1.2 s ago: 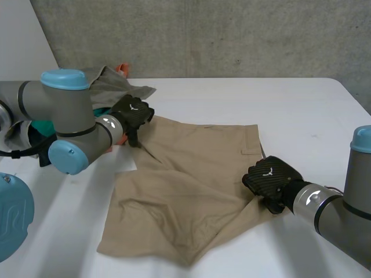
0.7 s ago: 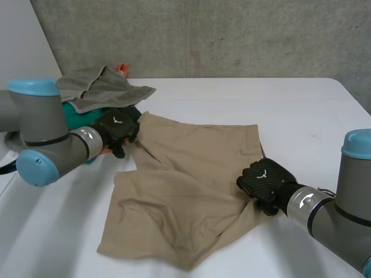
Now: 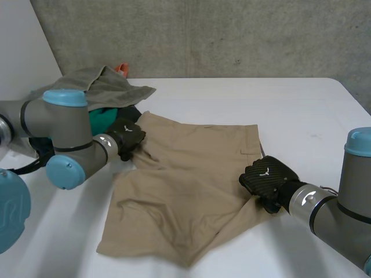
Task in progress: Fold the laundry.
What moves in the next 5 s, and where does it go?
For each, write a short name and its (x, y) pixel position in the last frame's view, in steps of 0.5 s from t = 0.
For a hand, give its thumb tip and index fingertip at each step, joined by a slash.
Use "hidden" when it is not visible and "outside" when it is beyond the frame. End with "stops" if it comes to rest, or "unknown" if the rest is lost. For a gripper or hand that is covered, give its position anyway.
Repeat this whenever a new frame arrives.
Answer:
tan shorts: (187, 188) (185, 187) (186, 188) (198, 198) (212, 154) (217, 71) (213, 159) (222, 203) (219, 199) (219, 198) (216, 196)
left black-gloved robot hand: (130, 157)/(139, 148) (117, 169)/(131, 147) (124, 222)/(141, 196) (122, 245)/(142, 220) (117, 246)/(137, 220) outside (139, 207)/(148, 192) (147, 237)/(160, 218) (165, 170)/(181, 147) (167, 158)/(179, 143) (154, 153)/(163, 140)
right black-gloved robot hand: (260, 202)/(253, 195) (265, 206)/(257, 200) (274, 213)/(265, 206) (286, 221)/(276, 212) (296, 226)/(283, 215) outside (288, 194)/(280, 186) (314, 248)/(305, 244) (303, 225)/(295, 219) (301, 223)/(293, 216) (300, 225)/(291, 218)

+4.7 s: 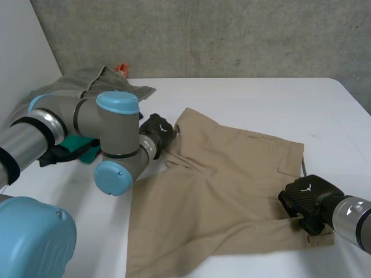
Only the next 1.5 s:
tan shorts: (218, 198) (214, 194) (213, 193) (214, 185)
left black-gloved robot hand: (163, 153)/(172, 142) (147, 152)/(155, 139) (129, 243)/(151, 193) (138, 272)/(150, 255)
right black-gloved robot hand: (301, 224)/(292, 217) (299, 226)/(290, 218) (291, 213)/(283, 204) (297, 195)/(291, 187)

